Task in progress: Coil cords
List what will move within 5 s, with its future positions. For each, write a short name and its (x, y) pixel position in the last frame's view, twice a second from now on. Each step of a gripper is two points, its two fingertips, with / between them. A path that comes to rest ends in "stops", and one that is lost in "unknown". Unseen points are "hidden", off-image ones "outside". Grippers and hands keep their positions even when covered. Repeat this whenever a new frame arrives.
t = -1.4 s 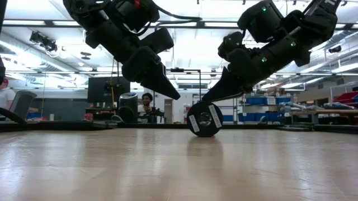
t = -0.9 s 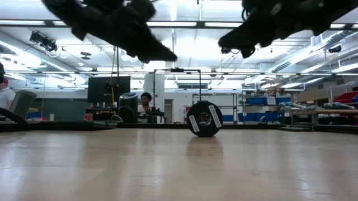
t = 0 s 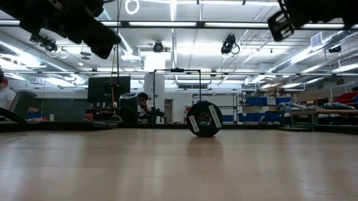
robot's left gripper: (121, 38)/(115, 32) (127, 23)/(122, 16) (130, 9)/(125, 2) outside (103, 3)/outside outside outside (79, 3)/outside (82, 43)/(75, 38) (86, 46)/(79, 41) (86, 43)/(79, 38)
robot's right gripper: outside (295, 14)/(289, 19) (289, 13)/(283, 18) (298, 1)/(291, 6) (297, 9)/(292, 13) outside/(295, 2) (301, 38)/(296, 41) (308, 47)/(303, 50) (334, 102)/(328, 105) (329, 110)/(324, 112) (318, 48)/(313, 51)

